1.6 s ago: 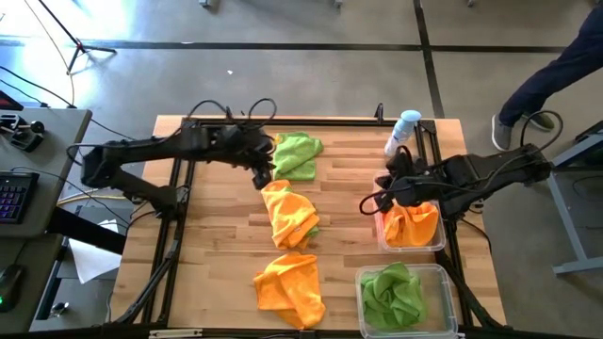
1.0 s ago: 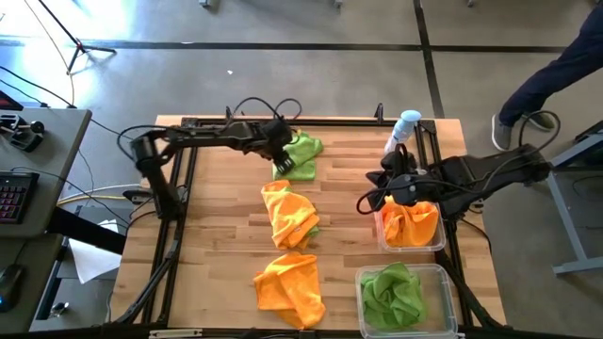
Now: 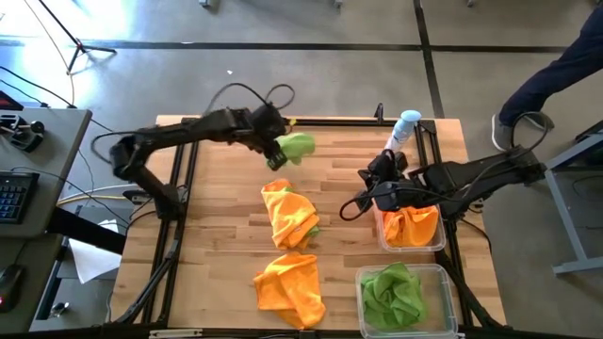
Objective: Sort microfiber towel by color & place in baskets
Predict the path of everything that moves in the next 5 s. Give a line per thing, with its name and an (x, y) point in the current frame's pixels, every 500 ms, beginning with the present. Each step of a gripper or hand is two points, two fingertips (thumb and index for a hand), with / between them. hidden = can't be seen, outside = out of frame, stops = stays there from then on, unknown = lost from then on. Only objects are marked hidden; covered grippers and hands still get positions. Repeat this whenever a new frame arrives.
green microfiber towel: (292, 148) (296, 167) (300, 187) (306, 198) (326, 209) (372, 253) (391, 287) (391, 296) (392, 298) stops
robot's left gripper: (279, 150)/(279, 150) (283, 172)/(283, 172) (296, 189)/(296, 189) (302, 193)/(302, 193) (293, 189)/(295, 194) (280, 191)/(281, 197) stops
robot's right gripper: (359, 172)/(359, 172) (316, 168)/(322, 158) (298, 197)/(301, 181) (300, 198)/(301, 195) (328, 202)/(328, 202) (376, 247)/(377, 247) (399, 283)/(400, 282) (395, 294)/(395, 294) (395, 300)/(396, 300) (394, 302)/(401, 300) (397, 306)/(412, 297)

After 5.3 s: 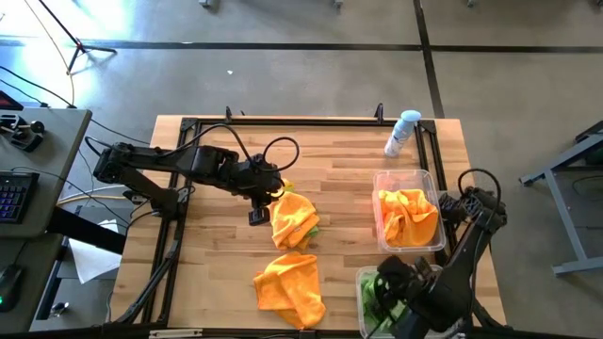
orange microfiber towel: (291, 288) (291, 288) (291, 288) (291, 288) (291, 288) (292, 289) (291, 290) (293, 260) (306, 223) (318, 211) (310, 209)
robot's left gripper: (277, 193)/(278, 199) (277, 195)/(278, 201) (274, 211)/(275, 217) (272, 228)/(273, 234) (277, 251)/(277, 257) (282, 277)/(283, 283) (278, 284)/(278, 285) (279, 257)/(279, 257) (302, 210)/(302, 210) (318, 197)/(318, 197) (323, 195)/(323, 195)
robot's right gripper: (378, 284)/(388, 276) (360, 235)/(360, 235) (338, 230)/(338, 230) (333, 211)/(333, 211) (331, 207)/(331, 207) (331, 210)/(331, 210) (331, 210)/(331, 210) (329, 204)/(329, 203) (326, 185)/(326, 179) (322, 200)/(323, 180) (310, 209)/(312, 192)

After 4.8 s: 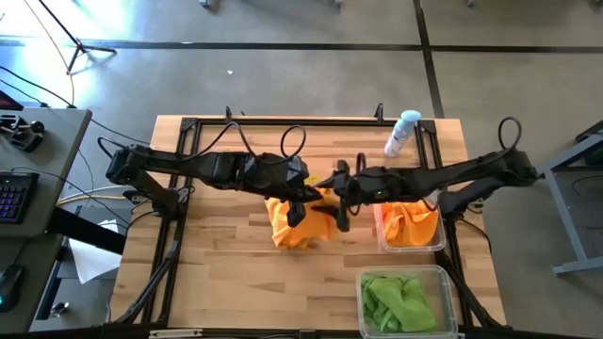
orange microfiber towel: (311, 211) (309, 207) (331, 199) (400, 189) (410, 212) (412, 222) stops
robot's left gripper: (322, 196)/(322, 196) (318, 190)/(318, 190) (304, 184)/(305, 189) (270, 175)/(271, 180) (259, 185)/(260, 190) (259, 192)/(260, 196) (264, 192)/(265, 197) (265, 192)/(266, 196) (272, 192)/(274, 197) (281, 202)/(283, 206) (286, 214)/(288, 218)
robot's right gripper: (312, 208)/(313, 189) (313, 205)/(314, 199) (321, 198)/(321, 197) (380, 178)/(380, 177) (396, 200)/(396, 199) (397, 221)/(397, 221) (394, 227)/(396, 222) (404, 218)/(410, 206) (415, 203)/(421, 191) (413, 191)/(420, 179) (388, 187)/(393, 173)

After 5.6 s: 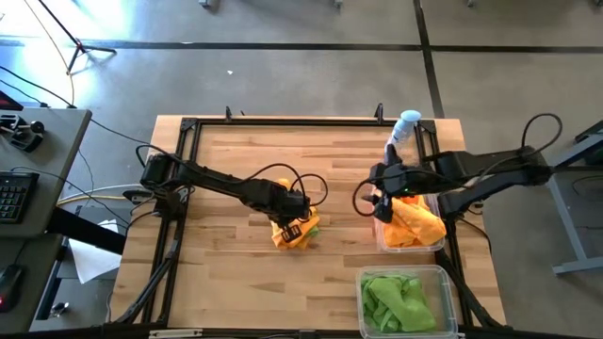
orange microfiber towel: (292, 216) (292, 216) (292, 216) (292, 215) (283, 209) (273, 200) (294, 201) (301, 210) (318, 205) (371, 203) (417, 209)
robot's left gripper: (289, 218)/(289, 219) (290, 224)/(290, 224) (292, 220)/(295, 224) (291, 222)/(294, 227) (291, 212)/(291, 212) (274, 175)/(274, 175) (286, 183)/(286, 183) (304, 191)/(304, 191) (307, 186)/(308, 187) (300, 185)/(302, 193) (296, 191)/(298, 198)
robot's right gripper: (362, 198)/(366, 183) (358, 198)/(362, 183) (358, 198)/(361, 183) (358, 198)/(361, 183) (358, 198)/(361, 183) (356, 198)/(359, 183) (318, 201)/(320, 184) (297, 211)/(297, 194) (306, 207)/(306, 206) (365, 197)/(365, 196) (407, 201)/(407, 201)

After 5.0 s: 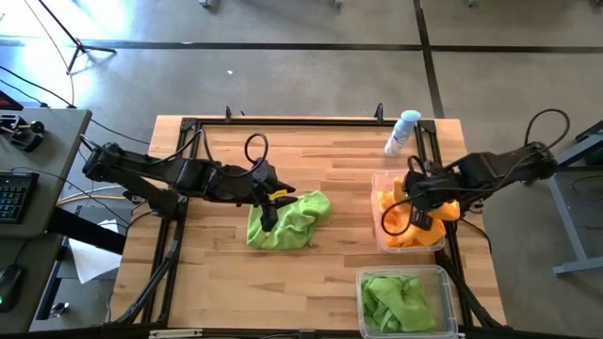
passer-by's hand: outside outside outside outside outside outside outside outside (521, 270)/(515, 276) outside (513, 40)/(512, 50)
robot's left gripper: (296, 191)/(298, 198) (296, 188)/(298, 195) (296, 188)/(298, 195) (296, 189)/(298, 196) (295, 190)/(297, 197) (303, 203)/(305, 210) (297, 215)/(300, 221) (284, 224)/(286, 230) (276, 218)/(276, 218) (276, 211)/(276, 212) (279, 220)/(280, 230)
robot's right gripper: (407, 201)/(407, 201) (392, 216)/(392, 216) (389, 221)/(390, 217) (396, 215)/(400, 204) (397, 195)/(401, 184) (368, 192)/(371, 180) (356, 198)/(359, 185) (346, 206)/(349, 194) (326, 218)/(329, 205) (321, 222)/(324, 211) (325, 228)/(329, 217)

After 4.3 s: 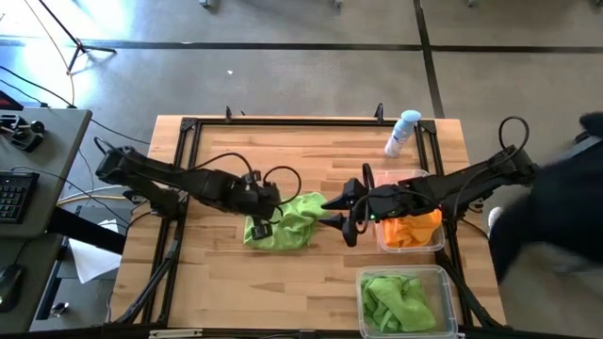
green microfiber towel: (284, 222) (284, 222) (284, 222) (285, 222) (285, 222) (285, 223) (289, 228) (321, 242) (376, 282) (391, 292) (393, 294)
robot's left gripper: (274, 208)/(274, 208) (277, 219)/(278, 226) (277, 224)/(278, 233) (278, 226)/(278, 226) (279, 210)/(279, 210) (282, 218)/(282, 218) (285, 215)/(285, 216) (275, 209)/(275, 216) (267, 210)/(268, 217) (264, 215)/(265, 222) (264, 217)/(264, 224)
robot's right gripper: (319, 220)/(321, 208) (325, 227)/(328, 216) (326, 228)/(330, 218) (327, 229)/(331, 218) (311, 217)/(314, 204) (278, 223)/(280, 208) (286, 222)/(286, 221) (315, 232)/(315, 231) (372, 274)/(372, 274) (399, 313)/(399, 313) (386, 298)/(387, 297)

